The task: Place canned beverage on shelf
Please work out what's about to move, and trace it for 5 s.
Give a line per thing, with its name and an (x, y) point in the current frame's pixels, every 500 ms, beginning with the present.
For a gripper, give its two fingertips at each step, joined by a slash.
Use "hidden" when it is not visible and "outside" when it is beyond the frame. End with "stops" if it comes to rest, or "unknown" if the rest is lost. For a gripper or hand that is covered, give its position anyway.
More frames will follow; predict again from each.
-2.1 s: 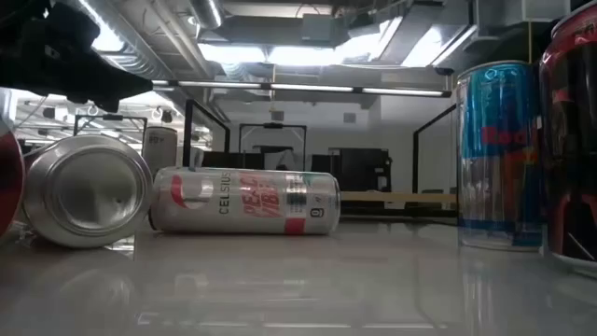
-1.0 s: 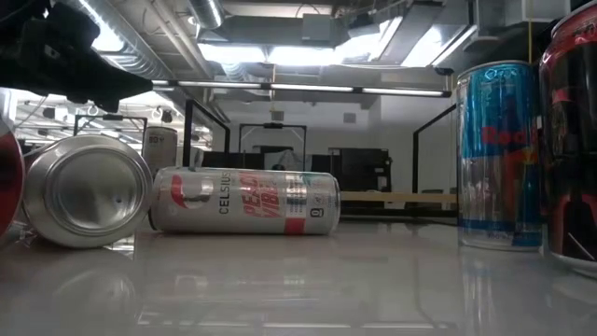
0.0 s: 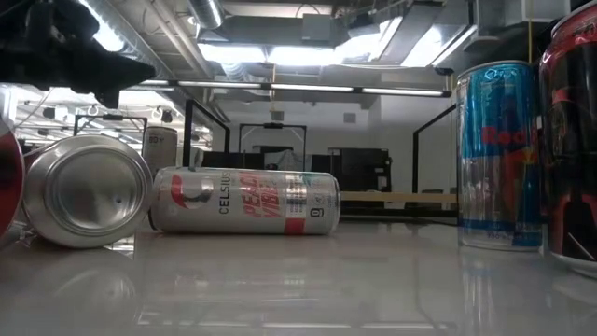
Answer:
left gripper: (156, 73)/(152, 67) (161, 63)/(156, 50) (167, 53)/(160, 32) (173, 43)/(163, 15) (209, 19)/(198, 3) (233, 9)/(220, 0) (223, 6)/(210, 0) (224, 9)/(208, 0) (220, 21)/(190, 0) (187, 60)/(129, 13) (138, 121)/(54, 60)

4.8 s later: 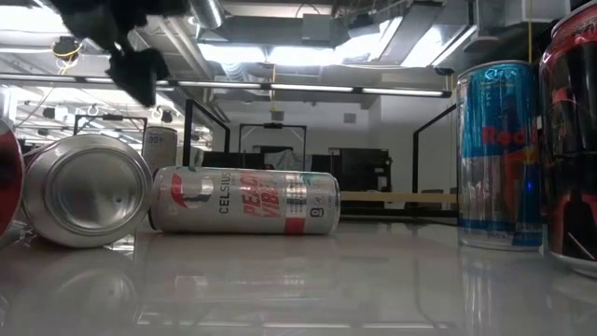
orange Fanta can: (86, 191) (86, 191) (86, 191) (85, 191) (84, 191) (90, 191) (99, 191) (108, 191) (97, 191) (95, 191) (98, 186)
red Coca-Cola can: (2, 179) (2, 179) (2, 179) (5, 181) (6, 182) (9, 182) (14, 183) (19, 184) (13, 183) stops
left gripper: (151, 107)/(70, 33) (118, 141)/(29, 101) (98, 168)/(5, 144) (88, 180)/(0, 160) (88, 180)/(0, 161) (96, 180)/(3, 162) (104, 181)/(9, 167) (112, 183)/(14, 173) (107, 189)/(19, 182) (107, 187)/(33, 182) (110, 179)/(34, 174)

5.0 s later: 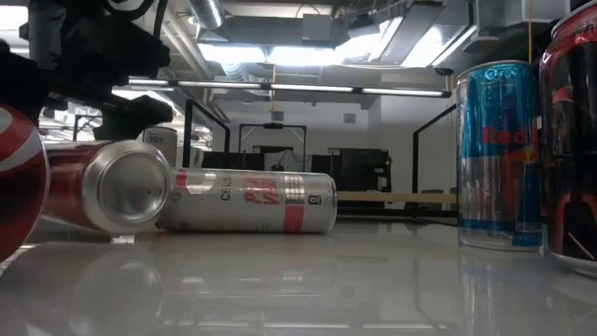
orange Fanta can: (98, 186) (109, 146) (90, 139) (95, 133) (100, 149) (103, 169) stops
left gripper: (110, 179)/(34, 174) (118, 142)/(47, 145) (104, 123)/(41, 131) (111, 117)/(55, 131) (121, 133)/(67, 142) (127, 151)/(73, 157) (128, 152)/(75, 162) (130, 153)/(76, 167) (131, 153)/(76, 166) (129, 147)/(74, 157) (129, 147)/(74, 159)

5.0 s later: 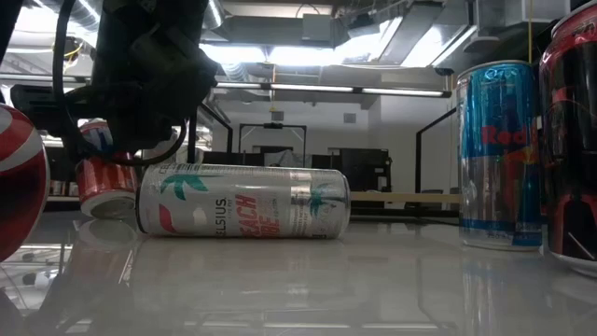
orange Fanta can: (105, 169) (115, 165) (133, 156) (163, 132) (192, 106) (207, 96) (214, 97) (217, 103) (220, 109) (222, 126) (226, 145)
left gripper: (129, 147)/(74, 159) (137, 143)/(85, 158) (154, 134)/(104, 152) (182, 111)/(135, 128) (208, 84)/(164, 96) (220, 70)/(178, 85) (226, 75)/(185, 87) (230, 81)/(190, 92) (234, 87)/(195, 98) (239, 102)/(199, 110) (247, 121)/(204, 124)
right gripper: (478, 63)/(481, 67) (478, 63)/(481, 67) (479, 65)/(483, 69) (484, 65)/(488, 68) (491, 50)/(494, 53) (497, 26)/(501, 29) (498, 21)/(502, 24) (497, 22)/(501, 25) (497, 23)/(500, 26) (496, 27)/(499, 29) (495, 29)/(499, 32)

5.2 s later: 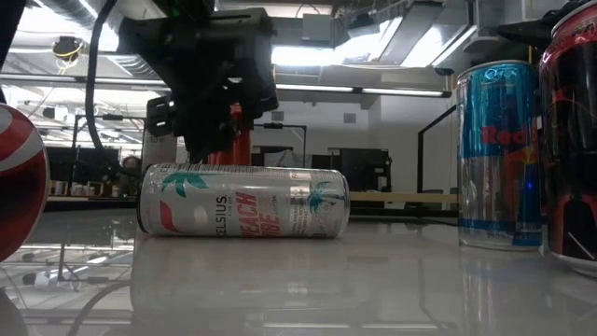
orange Fanta can: (229, 151) (230, 155) (231, 160) (232, 159) (233, 158) (235, 158) (237, 161) (237, 161) (236, 162) stops
left gripper: (251, 127)/(207, 129) (252, 131)/(209, 133) (254, 135)/(210, 136) (254, 135)/(210, 136) (253, 132)/(209, 137) (254, 132)/(210, 139) (255, 132)/(212, 142) (255, 132)/(212, 142) (255, 133)/(212, 141) (258, 136)/(209, 136) (260, 130)/(204, 130)

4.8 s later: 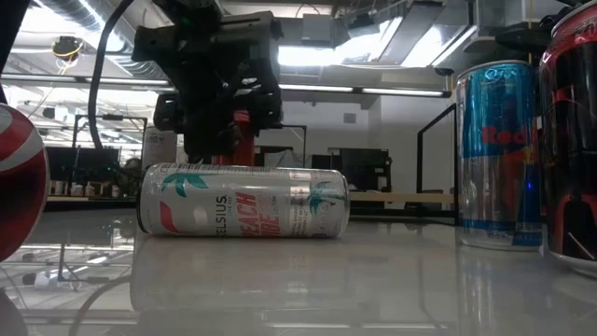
left gripper: (258, 134)/(207, 133) (263, 123)/(199, 126) (256, 117)/(194, 126) (249, 110)/(189, 126) (243, 101)/(184, 123) (228, 94)/(175, 123) (222, 57)/(184, 93) outside outside outside outside

